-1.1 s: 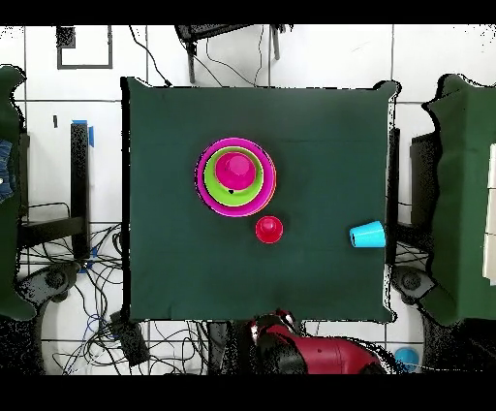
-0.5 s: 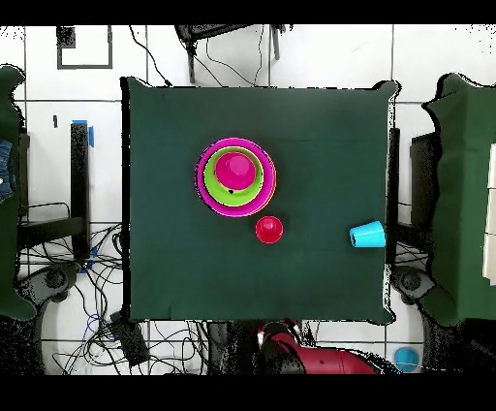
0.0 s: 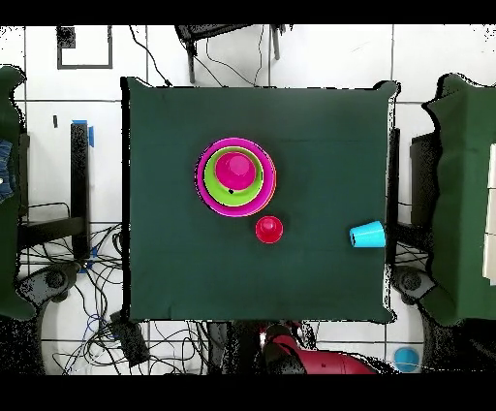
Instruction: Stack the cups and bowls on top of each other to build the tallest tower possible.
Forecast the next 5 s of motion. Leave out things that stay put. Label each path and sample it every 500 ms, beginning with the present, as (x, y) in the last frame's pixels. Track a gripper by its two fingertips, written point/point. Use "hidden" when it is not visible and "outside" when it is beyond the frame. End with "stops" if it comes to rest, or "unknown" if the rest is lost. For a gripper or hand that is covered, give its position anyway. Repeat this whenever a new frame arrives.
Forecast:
gripper: (271, 322)/(286, 320) (271, 316)/(286, 314) (274, 297)/(288, 294) (273, 287)/(287, 285) (272, 281)/(285, 279) (273, 269)/(286, 267) (275, 270)/(288, 267) (276, 272)/(288, 269) (276, 272)/(288, 269) (272, 275)/(284, 270) (275, 288)/(288, 283)

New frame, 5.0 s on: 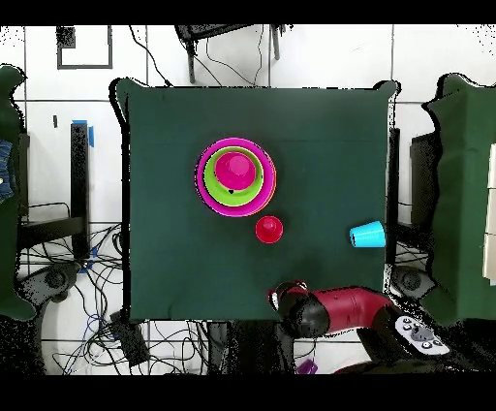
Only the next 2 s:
gripper: (275, 288)/(288, 283) (286, 302)/(299, 298) (288, 305)/(302, 302) (292, 299)/(306, 297) (297, 296)/(311, 294)

